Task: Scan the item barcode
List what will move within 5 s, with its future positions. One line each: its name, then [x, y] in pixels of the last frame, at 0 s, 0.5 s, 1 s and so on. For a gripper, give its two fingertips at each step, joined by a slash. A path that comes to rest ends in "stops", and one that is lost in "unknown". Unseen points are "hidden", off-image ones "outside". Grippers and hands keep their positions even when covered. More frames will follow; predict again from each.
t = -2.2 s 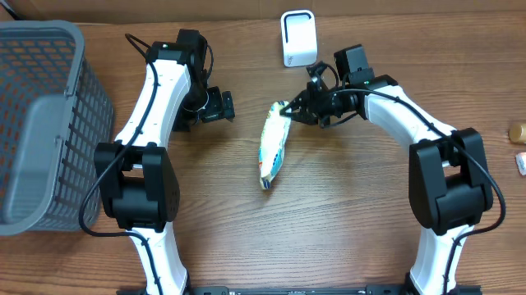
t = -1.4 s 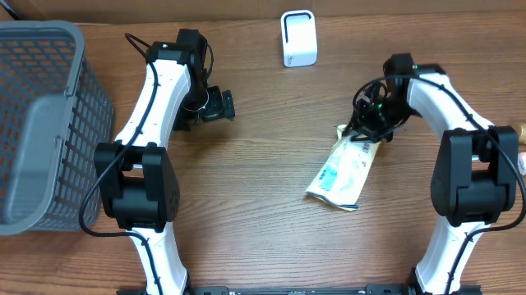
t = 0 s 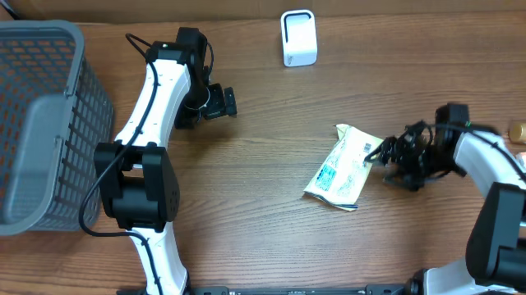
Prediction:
snack bag: [344, 168] [342, 167] [334, 161] [328, 151] [360, 156] [371, 179] [368, 188] [368, 188] [368, 188] [375, 188] [330, 173]
robot's left gripper: [195, 126]/[232, 116] [195, 126]/[232, 116] [214, 122]/[246, 111] [234, 122]/[267, 114] stops
robot's right gripper: [364, 163]/[382, 180] [356, 162]/[370, 181] [341, 158]/[353, 176] [342, 163]/[342, 163] [367, 150]/[367, 150] [393, 142]/[393, 142] [362, 157]/[367, 158] [335, 167]/[377, 166] [342, 182]/[382, 180] [374, 180]/[375, 180] [320, 133]/[320, 133]

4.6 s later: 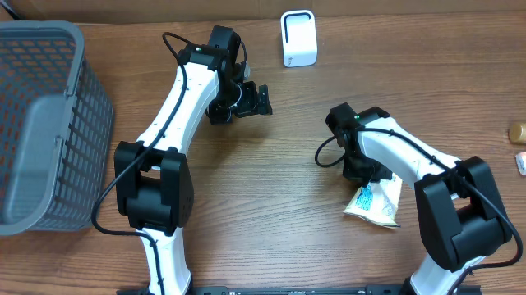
snack bag: [377, 188] [318, 170] [290, 162] [308, 170] [315, 174] [315, 175] [315, 175] [315, 175] [316, 165] [318, 110] [323, 105]
robot's left gripper: [233, 120]/[267, 112] [233, 120]/[267, 112] [233, 120]/[267, 112] [233, 120]/[267, 112] [227, 119]/[261, 111] [212, 118]/[246, 106] stops
robot's right gripper: [373, 180]/[373, 180] [303, 130]/[303, 130] [289, 165]/[291, 166] [339, 170]/[362, 183] [321, 154]/[350, 154] [311, 183]/[336, 180] [308, 174]/[339, 168] [302, 176]/[330, 171] [319, 179]/[325, 178] [325, 102]/[325, 102] [327, 91]/[327, 91]

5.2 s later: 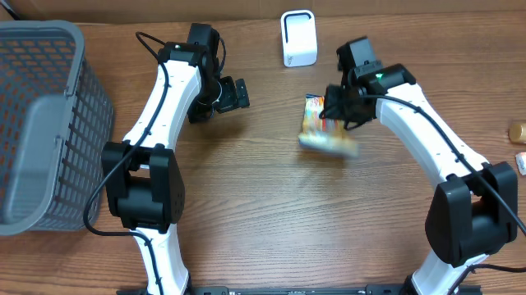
snack bag: [326, 125] [319, 137] [314, 142] [317, 93] [313, 32] [303, 31] [323, 38] [466, 67] hidden hidden hidden
robot's right gripper: [327, 114]/[341, 115] [313, 126]/[344, 127] [313, 149]/[321, 149] [320, 104]/[321, 104] [305, 23]/[306, 23] [299, 35]/[299, 35] [321, 33]/[321, 33] [513, 46]/[514, 47] outside outside outside

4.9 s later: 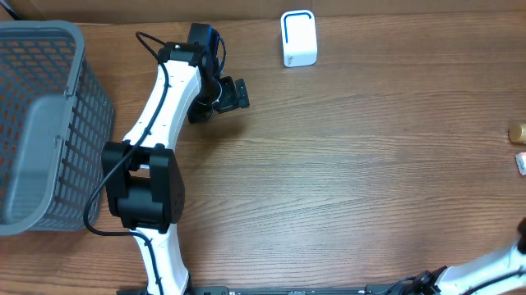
robot's right gripper: outside outside [481, 167]/outside [446, 193]/[488, 226] [437, 196]/[483, 220] [417, 191]/[467, 189] [393, 180]/[438, 171] [390, 171]/[434, 161] [397, 163]/[442, 160] [400, 164]/[445, 165] [394, 166]/[438, 165]

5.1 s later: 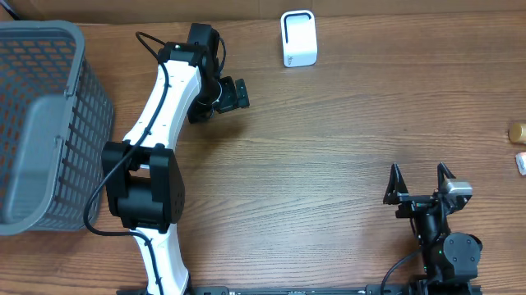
robot's left gripper: [209, 118]/[244, 106] [209, 118]/[244, 106] [209, 118]/[244, 106] [209, 118]/[244, 106] [208, 102]/[245, 94] [202, 87]/[244, 95] [157, 136]/[206, 146] [153, 160]/[201, 167] [147, 166]/[195, 169] [141, 162]/[188, 163] [140, 167]/[186, 164]

